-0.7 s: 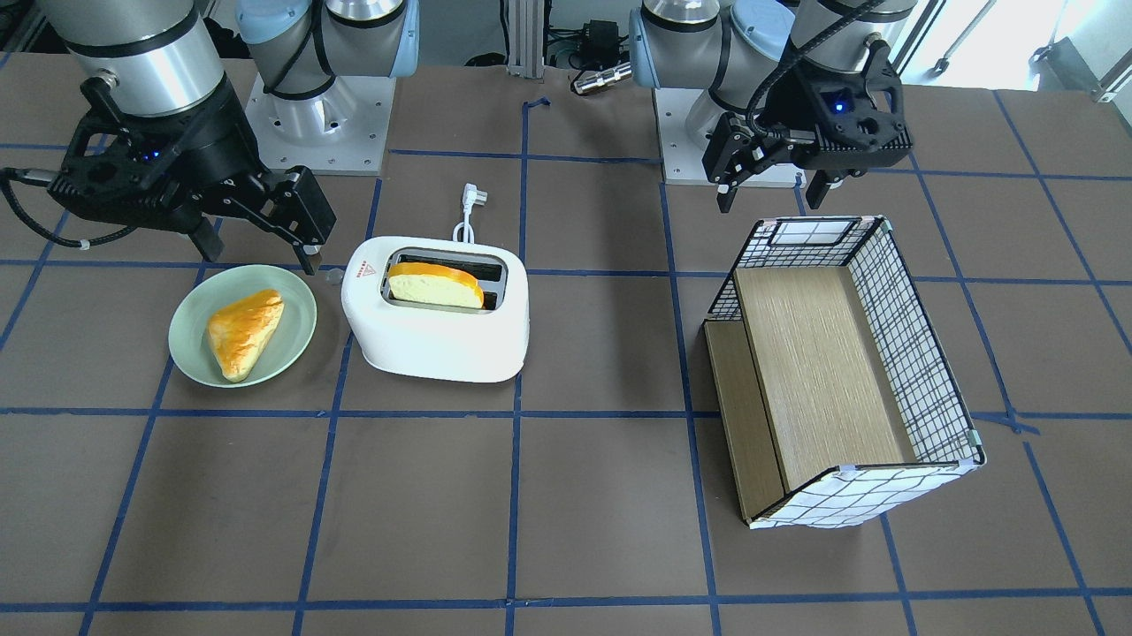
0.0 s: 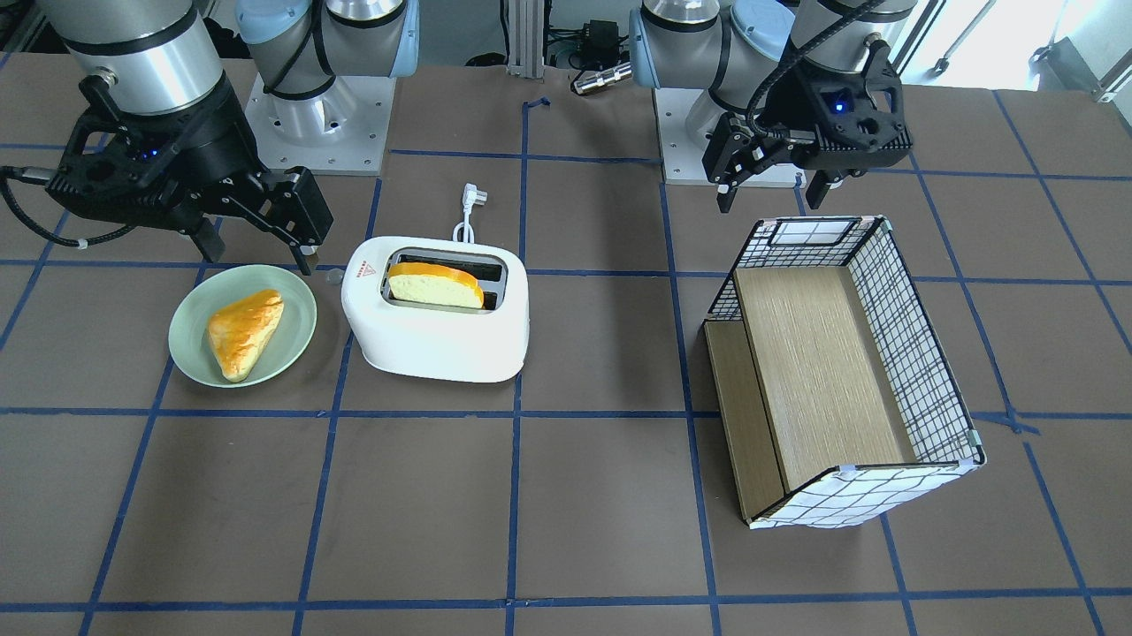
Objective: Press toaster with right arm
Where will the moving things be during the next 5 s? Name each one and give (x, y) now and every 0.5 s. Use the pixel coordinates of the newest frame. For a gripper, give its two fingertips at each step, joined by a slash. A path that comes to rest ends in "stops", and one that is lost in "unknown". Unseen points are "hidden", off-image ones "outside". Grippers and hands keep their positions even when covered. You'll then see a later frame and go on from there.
robot's right gripper: (312, 270)/(225, 259) (296, 266)/(256, 261) (283, 244)/(282, 244) (309, 250)/(309, 250) (328, 257)/(327, 257) (331, 263)/(331, 263) (341, 271)/(341, 271) (341, 278)/(340, 278) (340, 288)/(339, 288) (345, 296)/(344, 296) (348, 299)/(348, 299)

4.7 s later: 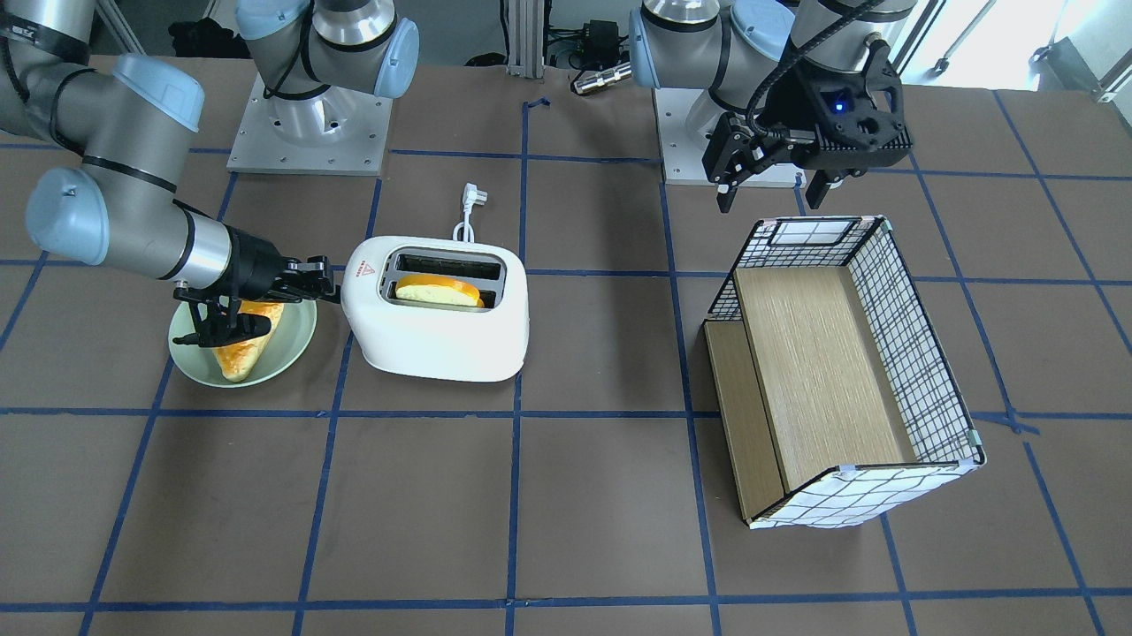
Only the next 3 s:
grey toaster lever: (340, 299) (338, 289) (337, 280) stops
robot's right gripper: (347, 298)/(346, 298) (347, 299)/(347, 299) (321, 296)/(321, 296) (241, 286)/(240, 286) (183, 274)/(147, 272) (299, 249)/(206, 243) (332, 243)/(235, 236)

